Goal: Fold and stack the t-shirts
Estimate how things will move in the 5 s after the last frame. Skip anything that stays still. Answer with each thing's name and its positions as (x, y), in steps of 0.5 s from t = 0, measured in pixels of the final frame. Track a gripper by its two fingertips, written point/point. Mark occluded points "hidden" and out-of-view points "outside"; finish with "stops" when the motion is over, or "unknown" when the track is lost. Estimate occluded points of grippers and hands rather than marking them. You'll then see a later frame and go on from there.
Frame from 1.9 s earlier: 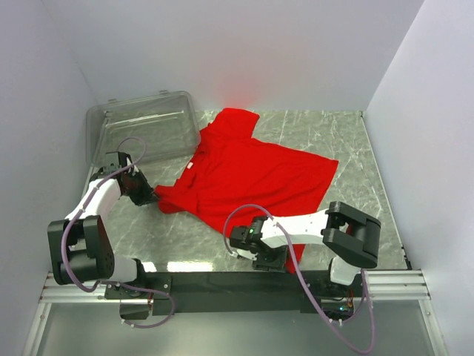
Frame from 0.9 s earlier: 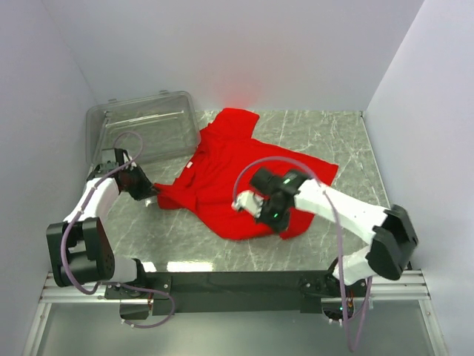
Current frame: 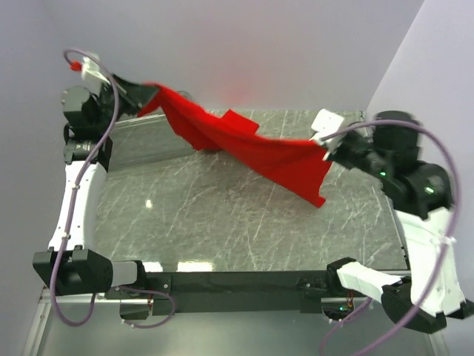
red t-shirt: (241, 144) (248, 113) (238, 143) (248, 167) (267, 167) (275, 158) (255, 137) (264, 165) (274, 177) (279, 178) (282, 178)
robot's left gripper: (157, 86)/(157, 86) (114, 11)/(114, 11) (121, 3)/(121, 3) (202, 72)/(202, 72) (232, 97)/(232, 97) (227, 86)/(227, 86) (159, 31)/(159, 31) (200, 44)/(200, 44) (248, 104)/(248, 104) (256, 103)/(256, 103) (255, 95)/(255, 95)
robot's right gripper: (326, 140)/(326, 140) (395, 79)/(395, 79) (368, 89)/(368, 89) (348, 129)/(348, 129) (344, 131)/(344, 131) (361, 123)/(361, 123) (382, 120)/(382, 120) (377, 133)/(377, 133) (358, 167)/(358, 167) (371, 162)/(371, 162) (377, 150)/(377, 150)

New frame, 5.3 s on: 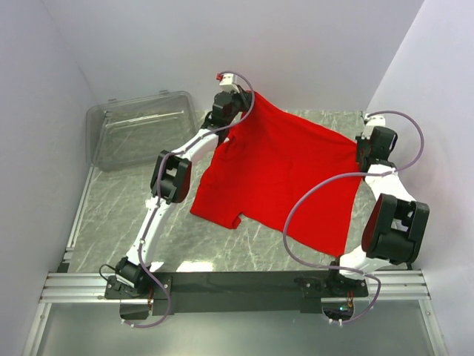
robot's left gripper: (252, 94)/(252, 94) (249, 93)/(249, 93) (252, 99)/(252, 99) (257, 95)/(257, 95) (254, 97)/(254, 97) (250, 98)/(250, 98) (249, 109)/(249, 109) (250, 105)/(250, 105) (253, 99)/(253, 99) (252, 104)/(252, 104) (251, 111)/(251, 111)
robot's right gripper: (364, 152)/(364, 152) (359, 155)/(359, 155) (379, 155)/(379, 155) (382, 157)/(382, 157) (380, 156)/(380, 156) (369, 154)/(369, 154) (368, 154)/(368, 154) (368, 153)/(368, 153) (369, 150)/(369, 150) (365, 150)/(365, 150) (362, 157)/(362, 157)

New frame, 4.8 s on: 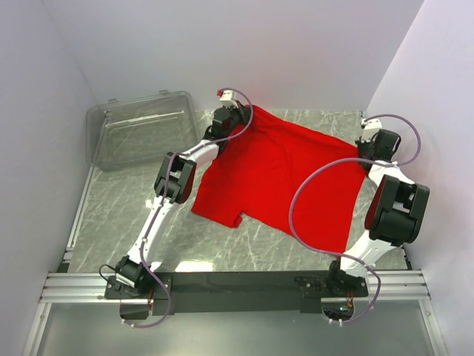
robot's left gripper: (252, 109)/(252, 109) (252, 111)/(252, 111) (250, 115)/(250, 115) (249, 118)/(249, 118) (248, 121)/(248, 121) (248, 126)/(248, 126) (249, 126)/(249, 126) (249, 124)/(249, 124) (248, 127)/(248, 127) stops
robot's right gripper: (363, 155)/(363, 155) (361, 161)/(361, 161) (363, 162)/(363, 162) (363, 164)/(363, 164) (362, 168)/(362, 168) (358, 160)/(371, 156) (352, 179)/(362, 175) (347, 180)/(356, 176) (352, 175)/(353, 174) (351, 179)/(351, 179) (354, 181)/(354, 181)

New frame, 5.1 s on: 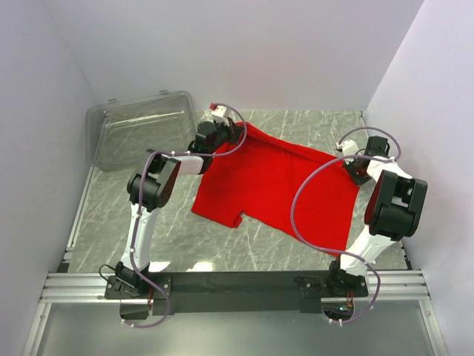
robot's left gripper: (244, 127)/(244, 127) (244, 127)/(244, 127) (244, 127)/(244, 127) (241, 129)/(241, 129) (238, 133)/(238, 133) (230, 126)/(237, 127) (230, 118)/(240, 119) (237, 116)/(246, 114) (236, 134)/(246, 131) (240, 133)/(242, 133) (240, 126)/(243, 125)
robot's right gripper: (354, 181)/(354, 181) (344, 175)/(351, 170) (344, 176)/(346, 175) (350, 177)/(350, 177) (349, 182)/(349, 181) (346, 172)/(351, 169) (347, 172)/(349, 171) (349, 164)/(351, 164) (343, 168)/(345, 168) (342, 167)/(345, 167) (341, 173)/(344, 173)

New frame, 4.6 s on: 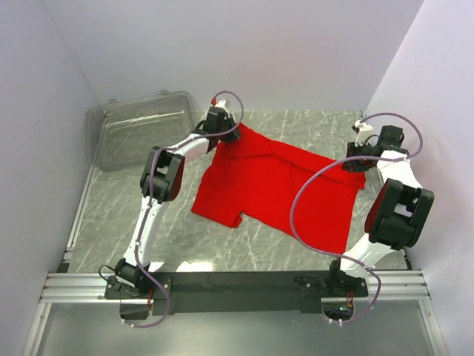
robot's left gripper: (240, 135)/(241, 135) (241, 123)/(244, 123) (240, 123)/(246, 123) (238, 129)/(245, 129) (243, 131)/(243, 131) (243, 134)/(243, 134) (247, 163)/(247, 163) (240, 171)/(244, 173) (236, 158)/(244, 160) (237, 164)/(247, 165) (240, 168)/(246, 168)
robot's right gripper: (342, 167)/(345, 167) (341, 174)/(344, 174) (342, 174)/(344, 174) (342, 173)/(344, 173) (343, 174)/(345, 173) (342, 177)/(344, 177) (343, 177)/(345, 176) (343, 177)/(345, 177) (342, 180)/(344, 180) stops

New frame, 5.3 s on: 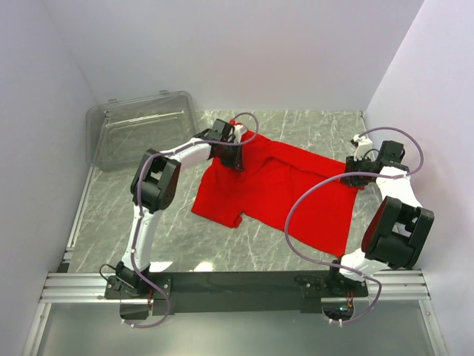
robot's left gripper: (243, 170)/(244, 170) (244, 168)/(245, 169) (244, 173)/(250, 177) (241, 168)/(248, 171) (249, 175)/(249, 175) (260, 188)/(261, 188) (251, 174)/(258, 177) (245, 174)/(253, 175) (247, 176)/(248, 176) (244, 175)/(246, 175) (241, 173)/(247, 174)

